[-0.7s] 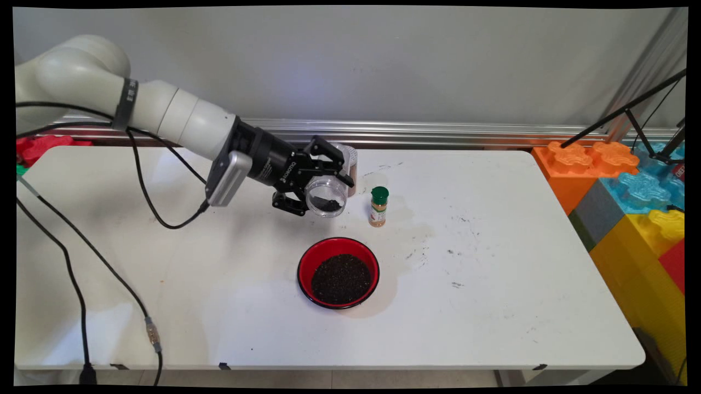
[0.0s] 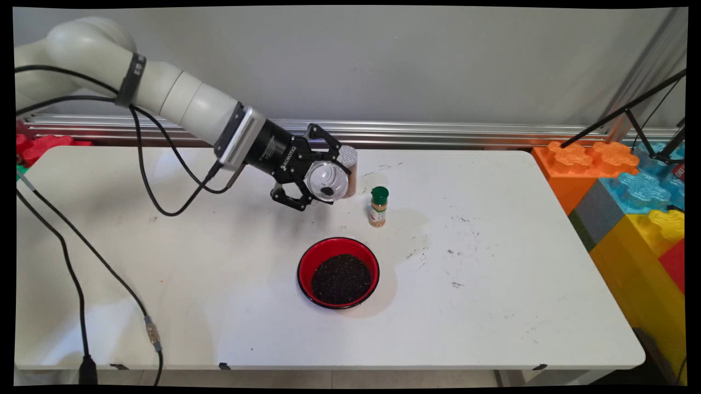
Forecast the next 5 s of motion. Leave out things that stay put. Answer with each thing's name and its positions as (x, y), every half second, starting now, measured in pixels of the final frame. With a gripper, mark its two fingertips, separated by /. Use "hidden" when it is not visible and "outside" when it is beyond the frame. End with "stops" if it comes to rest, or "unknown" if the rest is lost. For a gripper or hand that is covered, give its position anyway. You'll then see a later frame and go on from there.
clear plastic jar: (326, 181) (325, 176) (323, 171) (322, 168) (321, 163) (316, 170) (312, 179) (317, 189) (327, 192) (335, 192) (340, 193)
black two-finger gripper: (331, 202)/(349, 172) (334, 194)/(347, 164) (337, 184)/(346, 155) (339, 173)/(344, 148) (341, 161)/(340, 138) (334, 167)/(333, 145) (329, 175)/(327, 154) (332, 185)/(329, 165) (343, 188)/(338, 168) (349, 188)/(345, 168) (354, 191)/(350, 171)

